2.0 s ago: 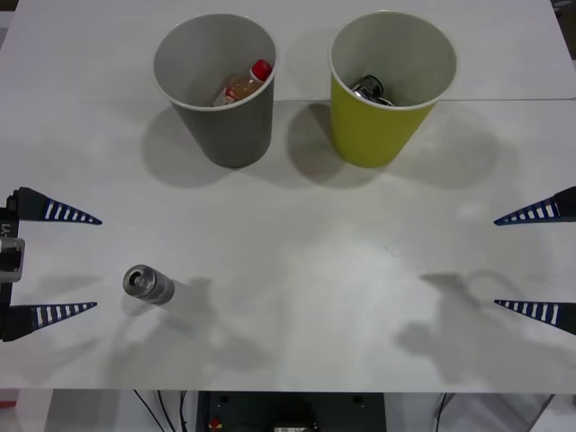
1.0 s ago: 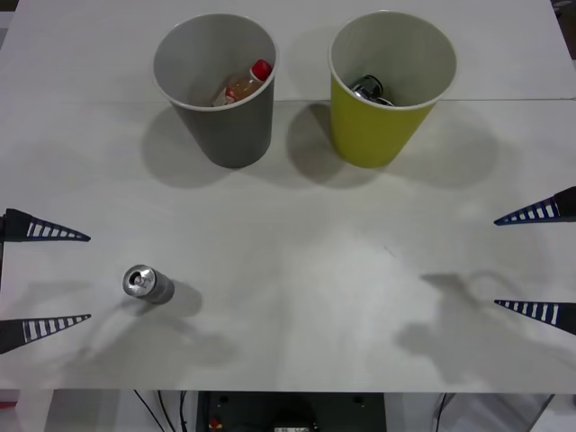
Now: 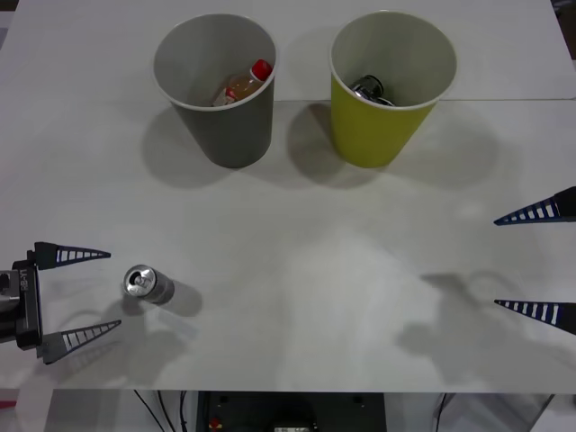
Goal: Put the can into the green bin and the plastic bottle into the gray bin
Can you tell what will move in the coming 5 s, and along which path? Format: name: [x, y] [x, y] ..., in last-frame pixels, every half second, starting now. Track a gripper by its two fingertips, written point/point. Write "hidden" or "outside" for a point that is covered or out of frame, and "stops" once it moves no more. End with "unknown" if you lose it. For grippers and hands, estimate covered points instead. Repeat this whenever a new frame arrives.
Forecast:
black and silver soda can: [148, 284] [148, 284] [148, 284] [148, 284] [148, 284] [150, 284] [155, 274] [149, 231] [167, 211] [193, 191] [220, 157]
robot's left gripper: [117, 322]/[108, 260] [135, 319]/[121, 262] [152, 316]/[135, 262] [174, 308]/[155, 256] [174, 294]/[163, 264] [170, 282]/[168, 278] [174, 272]/[173, 269] [165, 231]/[163, 228] [181, 212]/[179, 208] [206, 198]/[204, 194] [234, 164]/[232, 161]

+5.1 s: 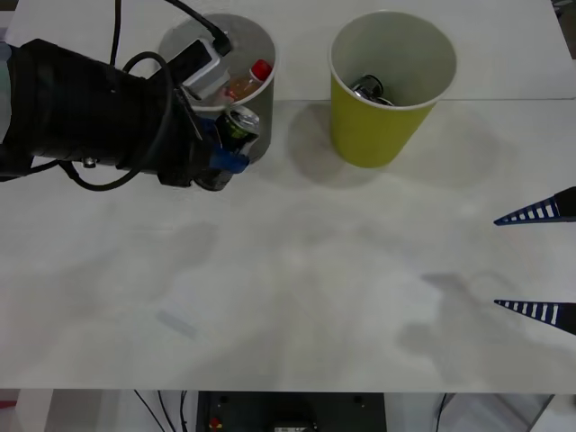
black and silver soda can: [227, 148] [256, 67] [302, 30] [354, 20] [396, 26] [406, 74] [398, 112] stops
robot's left gripper: [239, 152]/[237, 148] [268, 62]/[265, 59] [318, 27]/[315, 24] [370, 20]/[367, 17] [408, 9]/[404, 6] [428, 20]/[400, 1] [398, 31]/outside [304, 32]/outside [178, 68]/[162, 19] [96, 133]/[89, 67] [56, 196]/[53, 124]

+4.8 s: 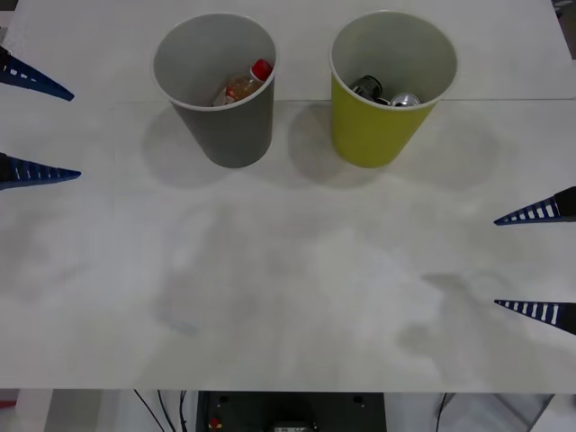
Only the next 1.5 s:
robot's left gripper: [71, 174]/[64, 103] [40, 232]/[44, 160] [47, 273]/[51, 201] [47, 292]/[56, 219]

